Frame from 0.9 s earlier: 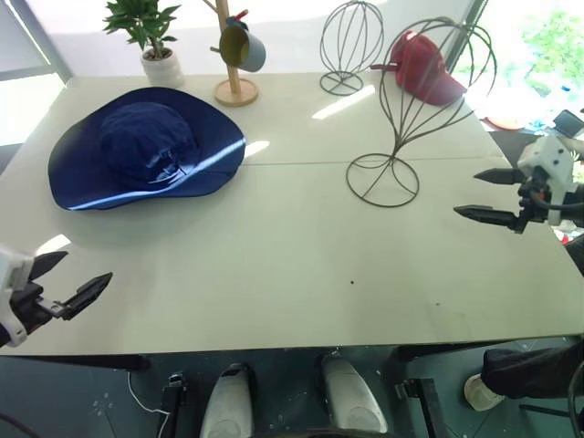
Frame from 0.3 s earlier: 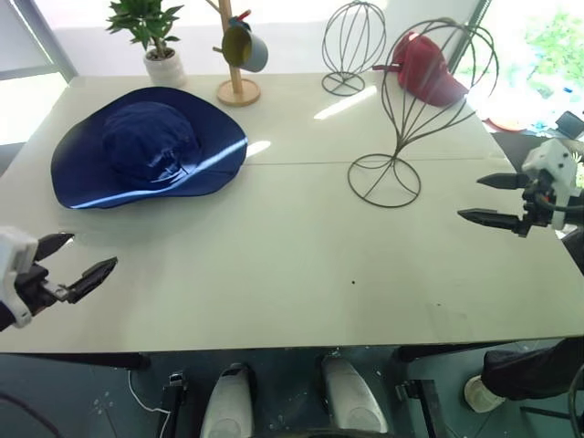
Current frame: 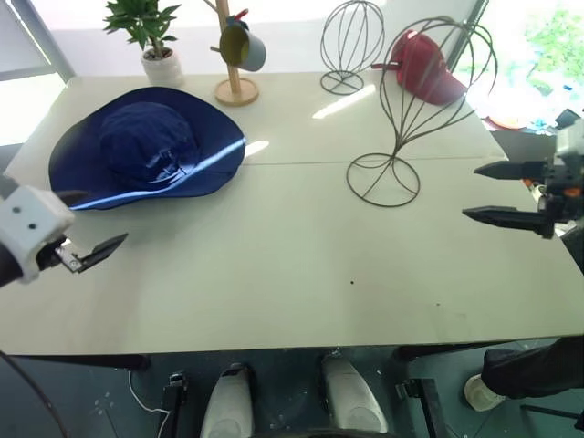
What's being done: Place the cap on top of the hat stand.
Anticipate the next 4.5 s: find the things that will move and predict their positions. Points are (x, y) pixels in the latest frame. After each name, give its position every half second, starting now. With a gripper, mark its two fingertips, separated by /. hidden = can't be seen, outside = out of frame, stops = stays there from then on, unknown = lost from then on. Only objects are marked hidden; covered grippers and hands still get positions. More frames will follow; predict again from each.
navy wide-brim hat: (148, 148) (148, 148) (159, 141) (162, 138) (217, 99) (312, 57) (405, 35) (459, 71) (463, 97) (461, 101)
left gripper: (89, 193)/(128, 234) (130, 181)/(147, 207) (157, 173)/(168, 197) (165, 177)/(169, 183) (189, 119)/(192, 123) (299, 2)/(301, 6) outside (433, 83)/(431, 88) (406, 117)/(404, 121) (403, 110)/(374, 143)
right gripper: (474, 172)/(462, 212) (430, 193)/(427, 248) (435, 173)/(426, 228) (437, 163)/(426, 218) (503, 133)/(478, 181) (549, 123)/(514, 171) (578, 133)/(546, 189) outside outside outside

